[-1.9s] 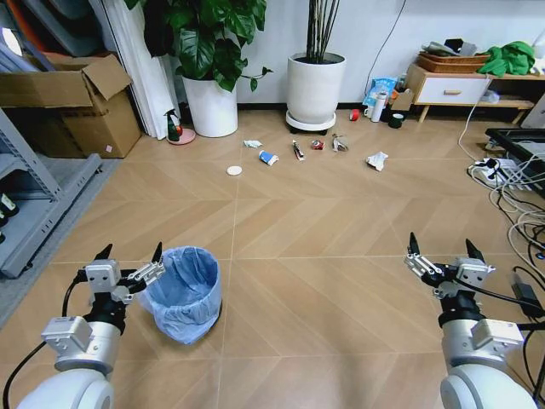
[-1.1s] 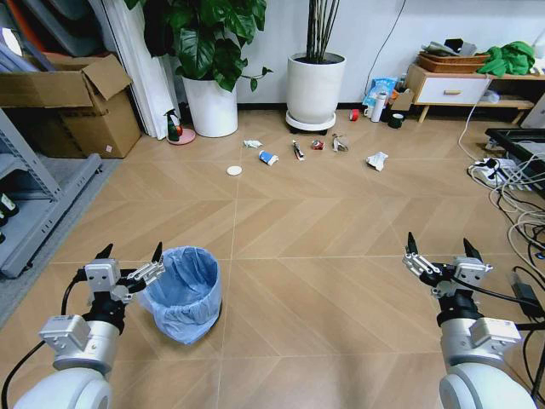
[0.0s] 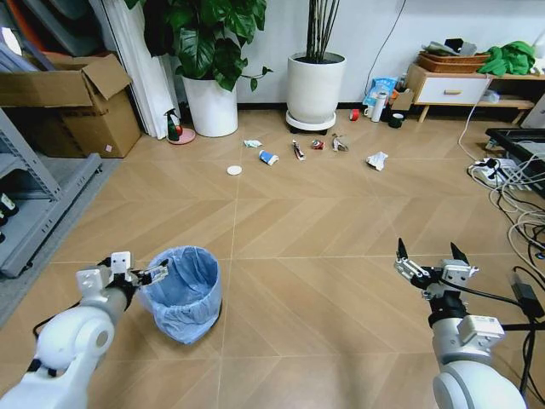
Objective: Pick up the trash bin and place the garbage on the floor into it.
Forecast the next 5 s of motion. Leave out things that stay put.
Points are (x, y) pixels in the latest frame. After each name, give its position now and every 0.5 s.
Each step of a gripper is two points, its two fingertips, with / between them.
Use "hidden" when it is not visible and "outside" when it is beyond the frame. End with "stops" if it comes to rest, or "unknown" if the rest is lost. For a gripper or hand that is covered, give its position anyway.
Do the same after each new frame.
trash bin with blue liner: (181, 294) (181, 294) (181, 294) (183, 290) (186, 285) (184, 274) (183, 262) (186, 261) (188, 262) stops
white plastic lid: (234, 170) (234, 170) (234, 170) (234, 170) (234, 170) (234, 170) (234, 170) (237, 173) (244, 181) (251, 190) (260, 205)
blue and white paper cup: (268, 158) (268, 158) (268, 158) (268, 158) (268, 158) (268, 158) (268, 158) (271, 160) (279, 167) (287, 175) (298, 189)
crumpled pale blue wrapper: (252, 143) (252, 143) (252, 143) (252, 143) (252, 143) (252, 143) (252, 143) (255, 145) (261, 151) (268, 158) (277, 170)
robot's left gripper: (136, 265)/(169, 261) (146, 268)/(175, 264) (142, 274)/(171, 270) (146, 275)/(166, 273) (158, 275)/(162, 274) (146, 256)/(146, 255) (146, 254)/(146, 254) (149, 254)/(149, 254) (152, 254)/(152, 254) stops
robot's right gripper: (447, 245)/(402, 242) (445, 248)/(401, 244) (445, 248)/(401, 245) (445, 248)/(401, 245) (446, 247)/(402, 243) (455, 243)/(410, 237) (455, 237)/(410, 233) (452, 236)/(407, 232) stops

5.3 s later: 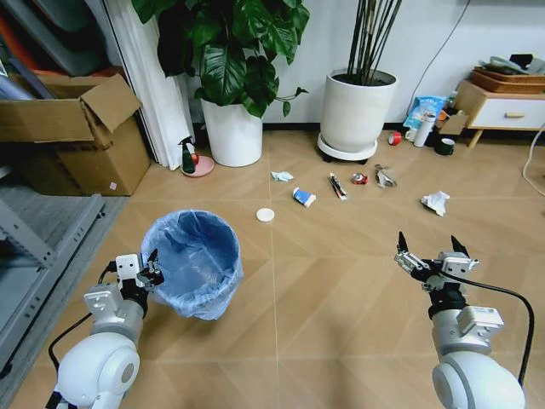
white plastic lid: (265, 215) (275, 239) (286, 268) (298, 304) (306, 329) (305, 329) (305, 329) (305, 329) (303, 328) stops
blue and white paper cup: (304, 198) (317, 219) (331, 244) (347, 274) (357, 294) stops
crumpled pale blue wrapper: (282, 176) (292, 193) (301, 213) (313, 236) (319, 251) stops
robot's right gripper: (448, 237)/(403, 234) (447, 237)/(403, 234) (447, 238)/(402, 235) (445, 238)/(401, 236) (427, 246)/(388, 245) (367, 276)/(340, 283) (329, 306)/(309, 321) (327, 312)/(308, 328) (319, 315)/(300, 330) (310, 316)/(297, 326) (308, 319)/(304, 322)

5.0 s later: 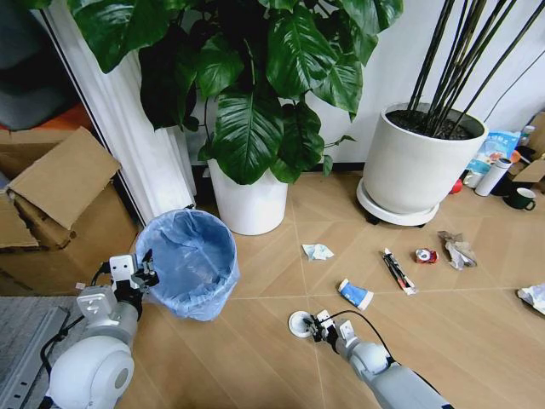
trash bin with blue liner: (187, 264) (189, 266) (193, 268) (211, 270) (220, 272) (217, 271) (213, 271) (211, 272) (212, 275) stops
white plastic lid: (301, 324) (307, 295) (302, 268) (257, 247) (228, 240) (225, 256) (221, 272) (218, 282) stops
blue and white paper cup: (355, 294) hidden hidden hidden hidden hidden hidden (355, 294) (354, 294) (332, 294) (330, 304)
crumpled pale blue wrapper: (317, 251) (317, 251) (317, 251) hidden hidden hidden hidden (317, 251) (315, 251) (297, 251) (294, 259)
robot's left gripper: (150, 253)/(150, 253) (150, 252)/(150, 252) (157, 260)/(157, 260) (185, 266)/(185, 266) (190, 254)/(190, 254) (189, 253)/(190, 253) (182, 252)/(182, 252) (177, 256)/(177, 256) stops
robot's right gripper: (308, 319)/(304, 322) (305, 312)/(304, 312) (321, 243)/(320, 243) (263, 199)/(262, 199) (234, 226)/(229, 230) (245, 214)/(225, 228) (314, 206)/(287, 218) (375, 220)/(346, 229) (381, 231)/(352, 240) (374, 233)/(345, 242) (370, 237)/(342, 245)

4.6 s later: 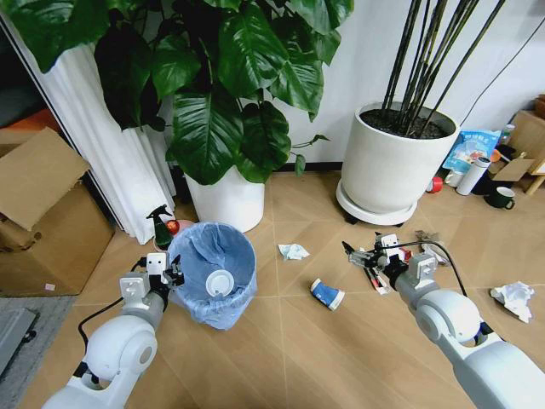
trash bin with blue liner: (213, 275) (213, 276) (213, 277) (212, 276) (212, 275) (212, 272) (212, 271) (215, 276) (235, 280) (239, 274) (238, 272)
white plastic lid: (220, 284) (220, 285) (220, 285) (220, 284) (220, 283) (220, 280) (220, 279) (222, 286) (242, 293) (246, 290) (246, 288)
blue and white paper cup: (327, 294) (330, 306) (333, 319) (335, 329) (336, 329) (333, 320) (336, 312) (342, 263) (287, 221) (248, 227) (238, 272)
crumpled pale blue wrapper: (293, 251) (295, 260) (296, 270) (297, 277) stops
robot's left gripper: (178, 258)/(178, 258) (178, 258)/(178, 258) (178, 260)/(178, 260) (179, 259)/(179, 259) (178, 258)/(178, 258) (177, 255)/(177, 255) (178, 255)/(178, 255) (181, 259)/(181, 259) (204, 262)/(204, 262) (211, 255)/(211, 255) (210, 252)/(210, 252)
robot's right gripper: (373, 234)/(345, 242) (370, 237)/(342, 246) (366, 251)/(340, 261) (357, 294)/(340, 315) (349, 310)/(334, 329) (337, 315)/(329, 325) (336, 317)/(335, 318) (345, 272)/(345, 272) (292, 217)/(291, 217) (248, 231)/(246, 233) (248, 232)/(234, 246)

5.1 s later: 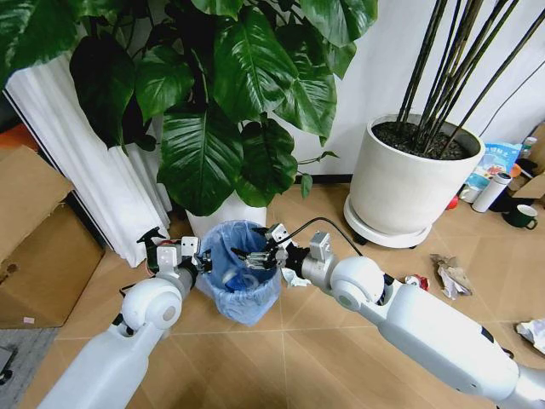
white plastic lid: (246, 288) (242, 285) (238, 281) (238, 280) (239, 279) (240, 278) (241, 277) (240, 282) (240, 286) (242, 288) (244, 289)
crumpled pale blue wrapper: (298, 277) (298, 277) (298, 277) (298, 276) (298, 275) (297, 274) (299, 270) (308, 242) (298, 236) (272, 256) (245, 276)
robot's left gripper: (209, 252)/(209, 252) (199, 252)/(199, 252) (199, 249)/(199, 249) (199, 247)/(199, 247) (200, 247)/(200, 247) (200, 246)/(201, 246) (201, 245)/(201, 245) (201, 248)/(202, 248) (203, 257)/(203, 257) (209, 259)/(209, 259) (209, 257)/(209, 257)
robot's right gripper: (252, 232)/(234, 249) (303, 202)/(277, 215) (333, 248)/(312, 258) (303, 268)/(284, 278) (309, 272)/(290, 281) (304, 275)/(295, 279) (303, 276)/(303, 276) (308, 253)/(308, 253) (305, 211)/(305, 211) (245, 244)/(244, 244) (253, 241)/(239, 254)

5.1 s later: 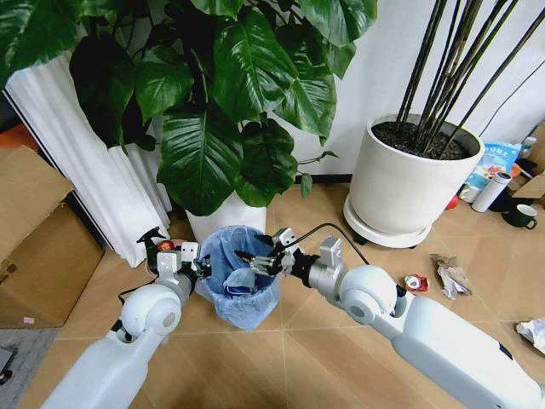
trash bin with blue liner: (238, 277) (234, 276) (231, 276) (230, 278) (233, 277) (234, 278) (234, 279) (230, 276) (225, 273) (222, 271) (224, 268)
blue and white paper cup: (238, 289) (235, 288) (232, 288) (231, 290) (233, 289) (234, 290) (235, 291) (231, 288) (226, 286) (224, 283) (227, 281)
crumpled pale blue wrapper: (240, 280) (237, 280) (235, 280) (234, 281) (235, 281) (237, 282) (237, 282) (233, 279) (228, 275) (227, 273) (229, 271)
robot's left gripper: (209, 257)/(209, 257) (203, 257)/(203, 257) (201, 256)/(201, 256) (201, 257)/(201, 257) (202, 257)/(202, 257) (203, 258)/(203, 259) (203, 258)/(203, 258) (201, 257)/(201, 257) (191, 255)/(191, 255) (190, 253)/(190, 253) (192, 250)/(192, 250)
robot's right gripper: (256, 237)/(239, 251) (306, 216)/(279, 230) (367, 240)/(336, 247) (399, 245)/(365, 251) (402, 251)/(368, 257) (402, 252)/(368, 257) (403, 251)/(369, 257) (390, 251)/(359, 258) (335, 276)/(311, 288) (302, 302)/(280, 313) (293, 304)/(271, 314)

